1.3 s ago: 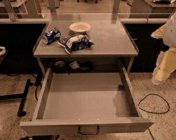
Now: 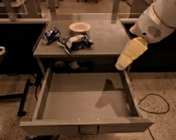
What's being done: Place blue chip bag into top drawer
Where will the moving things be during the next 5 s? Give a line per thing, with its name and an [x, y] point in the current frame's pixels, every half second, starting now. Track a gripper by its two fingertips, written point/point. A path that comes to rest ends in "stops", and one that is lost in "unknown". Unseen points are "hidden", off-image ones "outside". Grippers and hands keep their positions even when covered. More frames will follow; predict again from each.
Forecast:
blue chip bag: [76, 43] [76, 43] [76, 43] [76, 43] [76, 43] [76, 43] [76, 43] [76, 43] [77, 42] [79, 40] [87, 40]
robot gripper with yellow fingers: [119, 68]/[130, 30] [87, 54]/[106, 25] [74, 44]/[94, 22] [71, 40]/[88, 23] [69, 44]/[85, 29] [67, 48]/[81, 35] [67, 49]/[79, 38] [68, 50]/[78, 40] [72, 48]/[79, 41] [76, 46]/[80, 40] [86, 47]/[89, 42]

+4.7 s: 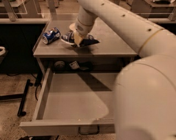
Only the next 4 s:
blue chip bag: [79, 39] [90, 43] [94, 52] [95, 64] [93, 74] [91, 80] [91, 84] [91, 88] [92, 91]
robot gripper with yellow fingers: [78, 45]/[81, 40] [89, 49]/[92, 44] [94, 59]/[97, 54] [95, 72]/[98, 65] [93, 80]/[95, 74] [91, 85]/[93, 79] [91, 89]/[93, 83] [91, 93]/[92, 87] [92, 96]/[94, 88]

